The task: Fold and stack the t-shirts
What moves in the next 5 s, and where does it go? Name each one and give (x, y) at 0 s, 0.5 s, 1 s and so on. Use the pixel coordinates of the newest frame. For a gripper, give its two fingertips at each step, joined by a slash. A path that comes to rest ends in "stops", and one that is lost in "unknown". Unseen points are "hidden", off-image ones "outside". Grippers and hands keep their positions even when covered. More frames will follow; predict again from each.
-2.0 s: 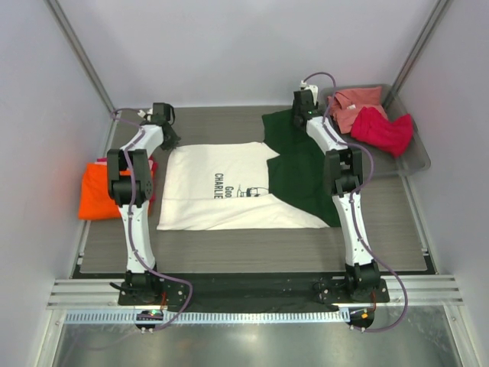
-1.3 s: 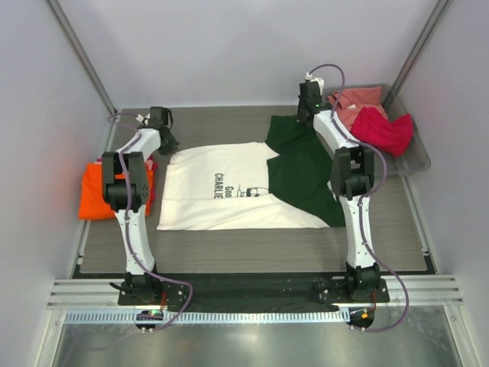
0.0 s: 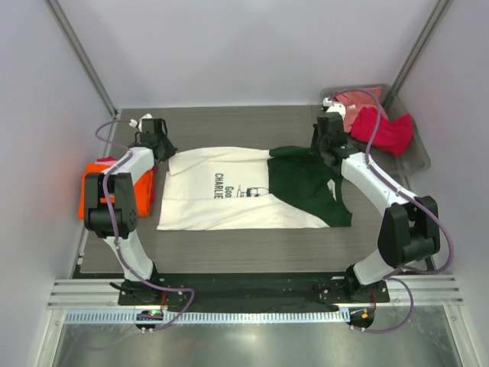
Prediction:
white and green t-shirt: (253, 188) (252, 193) (251, 197) (253, 199) stops
robot's left gripper: (172, 153)/(173, 153) (170, 153)/(171, 153) (167, 157)/(167, 157) (166, 172)/(171, 169) (157, 170)/(168, 160) (179, 173)/(190, 166) (189, 170)/(201, 165) (211, 171)/(223, 168) (211, 173)/(224, 171) stops
robot's right gripper: (317, 144)/(317, 144) (321, 168)/(321, 168) (325, 187)/(325, 187) (319, 200)/(335, 205) (308, 191)/(325, 195) (290, 182)/(294, 182) (285, 199)/(287, 199) (283, 193)/(292, 193) (298, 187)/(310, 188) (305, 190)/(306, 190) (290, 208)/(290, 208)

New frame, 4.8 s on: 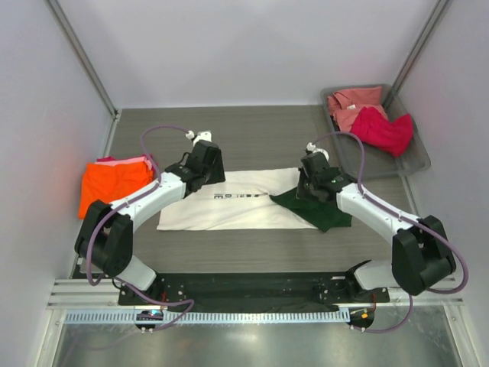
robot's left gripper: (208, 176)/(222, 174) (213, 175)/(227, 173) (216, 176)/(230, 175) (191, 171)/(206, 166) (199, 173)/(206, 171) (213, 184)/(218, 182) (208, 182)/(215, 180) (191, 180)/(197, 177) (182, 175)/(188, 171) stops
robot's right gripper: (299, 194)/(299, 194) (273, 222)/(279, 224) (274, 200)/(284, 203) (260, 183)/(266, 183) (241, 185)/(241, 185) (240, 195)/(241, 195) (234, 197)/(234, 197) (221, 183)/(222, 183) (213, 188)/(214, 188) (207, 199)/(207, 199) (213, 190)/(215, 189)

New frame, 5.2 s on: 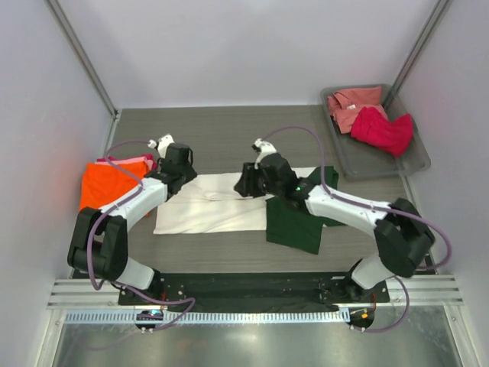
white and green t-shirt: (252, 205) (252, 205) (252, 204) (246, 194) (235, 175) (248, 185) (248, 186) (250, 185) (263, 182) (266, 185) (267, 186)
robot's left gripper: (185, 175)/(191, 171) (191, 173)/(198, 170) (205, 172)/(212, 170) (202, 184)/(208, 183) (206, 186)/(212, 184) (221, 200)/(231, 196) (190, 196)/(202, 191) (190, 214)/(200, 210) (240, 242)/(249, 238) (230, 243)/(247, 238) (226, 220)/(234, 217)
robot's right gripper: (235, 187)/(245, 186) (301, 211)/(314, 216) (298, 207)/(314, 212) (295, 187)/(309, 192) (257, 139)/(273, 143) (268, 149)/(287, 151) (287, 162)/(301, 166) (289, 170)/(299, 173) (281, 146)/(290, 149) (277, 147)/(296, 151) (275, 203)/(275, 203)

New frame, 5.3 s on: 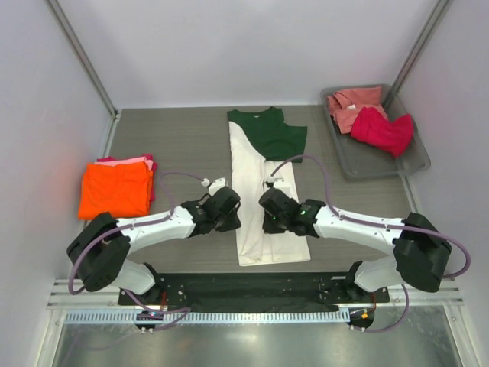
white and green t-shirt: (267, 186) (267, 186) (267, 186) (267, 186) (267, 186) (267, 185) (266, 183) (264, 178) (264, 161) (264, 156) (264, 154)
robot's left gripper: (235, 224)/(240, 223) (237, 236)/(241, 235) (244, 237)/(244, 237) (243, 237)/(243, 237) (238, 250)/(255, 248) (242, 257)/(248, 255) (243, 255)/(243, 255) (235, 246)/(235, 246) (235, 193)/(235, 193) (235, 165)/(235, 165) (224, 159)/(241, 146)
robot's right gripper: (264, 227)/(264, 227) (240, 252)/(249, 251) (245, 252)/(246, 251) (268, 249)/(270, 249) (289, 244)/(309, 247) (306, 245)/(316, 247) (304, 252)/(305, 252) (294, 242)/(294, 242) (302, 191)/(302, 191) (294, 163)/(294, 163) (284, 152)/(305, 158)

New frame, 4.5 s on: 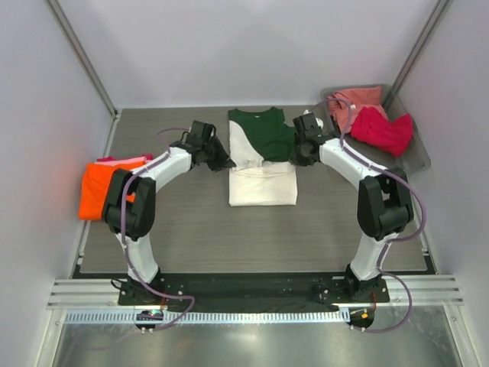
white and green t-shirt: (264, 156) (264, 154) (264, 154) (264, 154) (264, 154) (264, 154) (264, 154) (263, 158) (265, 172) (266, 179) (266, 174)
robot's left gripper: (235, 165)/(235, 165) (224, 159)/(241, 146) (216, 191)/(231, 182) (228, 198)/(238, 192) (234, 196)/(241, 192) (230, 198)/(241, 191) (230, 203)/(239, 198) (232, 206)/(232, 206) (226, 203)/(226, 203) (227, 178)/(227, 178) (232, 153)/(232, 153)
robot's right gripper: (294, 163)/(294, 163) (284, 152)/(305, 158) (298, 176)/(313, 181) (291, 194)/(301, 197) (290, 194)/(291, 195) (290, 194)/(291, 194) (290, 194)/(291, 194) (291, 198)/(291, 198) (299, 194)/(300, 194) (297, 171)/(297, 171) (293, 150)/(293, 150)

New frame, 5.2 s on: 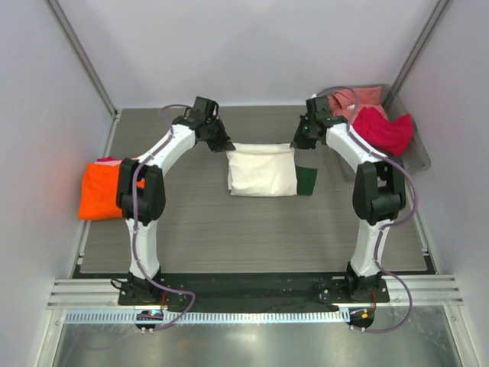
robot's left gripper: (234, 148)/(234, 148) (219, 152)/(236, 141) (224, 160)/(236, 154) (238, 144)/(246, 140) (227, 144)/(237, 140) (249, 169)/(256, 164) (231, 175)/(240, 169) (212, 165)/(232, 158) (222, 164)/(236, 159) (176, 173)/(194, 169) (147, 180)/(160, 179)
robot's right gripper: (293, 146)/(294, 146) (284, 140)/(301, 147) (286, 145)/(288, 146) (280, 143)/(280, 143) (287, 144)/(288, 145) (281, 167)/(281, 167) (295, 171)/(295, 171) (301, 161)/(316, 168) (303, 170)/(318, 176) (298, 175)/(312, 180) (296, 176)/(310, 181)

